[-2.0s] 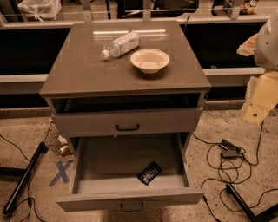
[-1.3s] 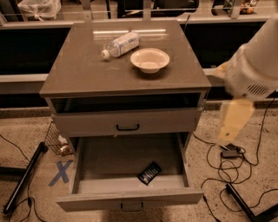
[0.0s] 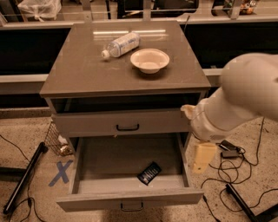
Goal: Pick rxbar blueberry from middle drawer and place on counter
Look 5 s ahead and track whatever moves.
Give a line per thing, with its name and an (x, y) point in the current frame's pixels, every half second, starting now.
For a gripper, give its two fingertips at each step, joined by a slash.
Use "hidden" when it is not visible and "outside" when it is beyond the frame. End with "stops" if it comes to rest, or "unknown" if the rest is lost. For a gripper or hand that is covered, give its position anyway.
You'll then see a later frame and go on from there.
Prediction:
robot gripper with yellow fingers: (181, 108)/(197, 172) (164, 116)/(186, 174) (162, 114)/(188, 169) (156, 120)/(187, 166) (149, 129)/(185, 166) (144, 139)/(182, 168) (136, 154)/(175, 177) (132, 162)/(170, 184) (132, 165)/(166, 185) (132, 165)/(163, 184) (134, 167)/(159, 183)

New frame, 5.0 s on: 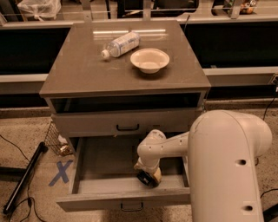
blue rxbar snack bar: (149, 173) (149, 173) (146, 171) (153, 167) (163, 161) (170, 156) (172, 148) (160, 125) (147, 107) (132, 91) (116, 81)
robot gripper with yellow fingers: (134, 167)/(159, 183) (139, 168)/(156, 180) (139, 168)/(152, 177) (146, 162)/(157, 172) (156, 155)/(167, 167) (162, 150)/(174, 162) (164, 143)/(176, 153) (150, 120)/(167, 128) (137, 102)/(155, 108) (121, 88)/(141, 91) (106, 78)/(126, 81)

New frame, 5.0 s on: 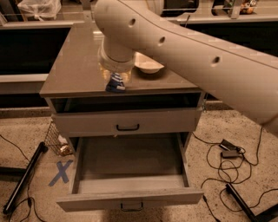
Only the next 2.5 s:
blue rxbar snack bar: (116, 81) (104, 78) (98, 77) (94, 76) (97, 80) (97, 80)
robot gripper with yellow fingers: (106, 78)/(126, 81) (94, 76)/(114, 78) (88, 74)/(108, 77) (84, 73)/(104, 77) (76, 72)/(109, 78) (73, 55)/(127, 63)

